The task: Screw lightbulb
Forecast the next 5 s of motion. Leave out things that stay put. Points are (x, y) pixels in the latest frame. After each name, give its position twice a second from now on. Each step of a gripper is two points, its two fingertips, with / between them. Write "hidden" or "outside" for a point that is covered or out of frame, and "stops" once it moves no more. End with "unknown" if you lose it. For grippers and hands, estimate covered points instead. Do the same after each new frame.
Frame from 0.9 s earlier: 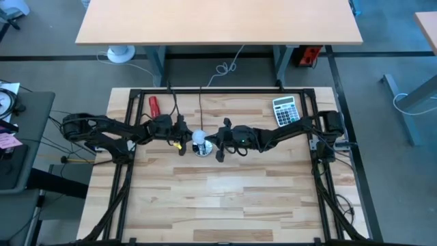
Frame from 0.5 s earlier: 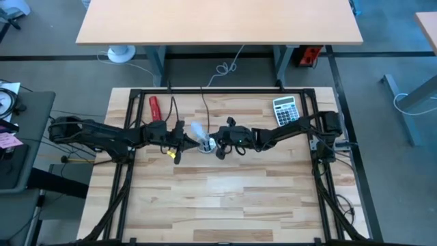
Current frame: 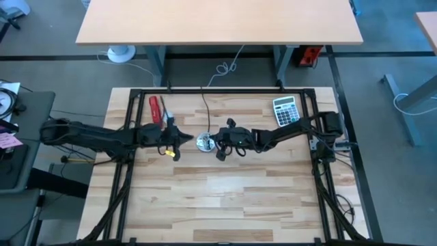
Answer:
white light bulb: (170, 121) (168, 121) (167, 120) (168, 118) (168, 116) (169, 115) (184, 128) (195, 151) (196, 155) (193, 152) (188, 148)
left gripper: (194, 137)/(194, 136) (179, 131)/(175, 127) (172, 127)/(165, 122) (171, 125)/(163, 121) (171, 123)/(164, 120) (171, 122)/(164, 119) (185, 136)/(178, 132) (191, 158)/(188, 152) (189, 162)/(187, 155) (185, 159)/(182, 151) (183, 152)/(182, 148)
right gripper: (209, 137)/(209, 138) (208, 136)/(208, 138) (208, 137)/(208, 139) (210, 139)/(210, 140) (213, 139)/(213, 141) (215, 140)/(215, 142) (216, 143)/(216, 145) (217, 141)/(218, 143) (221, 140)/(221, 143) (224, 137)/(225, 142) (230, 140)/(230, 143)

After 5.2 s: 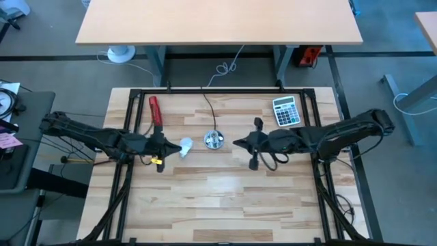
white light bulb: (186, 146) (188, 147) (191, 149) (193, 151) (194, 151) (192, 150) (188, 147) (188, 147) (190, 148) (194, 152) (194, 152)
left gripper: (182, 149)/(182, 148) (176, 146)/(176, 145) (170, 143)/(170, 142) (164, 141)/(164, 140) (166, 143)/(166, 142) (169, 146)/(169, 145) (171, 147)/(171, 146) (171, 149)/(171, 148) (171, 153)/(171, 152) stops
right gripper: (232, 141)/(232, 143) (243, 139)/(243, 140) (255, 137)/(255, 138) (266, 135)/(266, 136) (273, 136)/(273, 138) (277, 139)/(277, 140) (278, 141)/(278, 142) (276, 142)/(276, 143) (271, 141)/(271, 143) stops

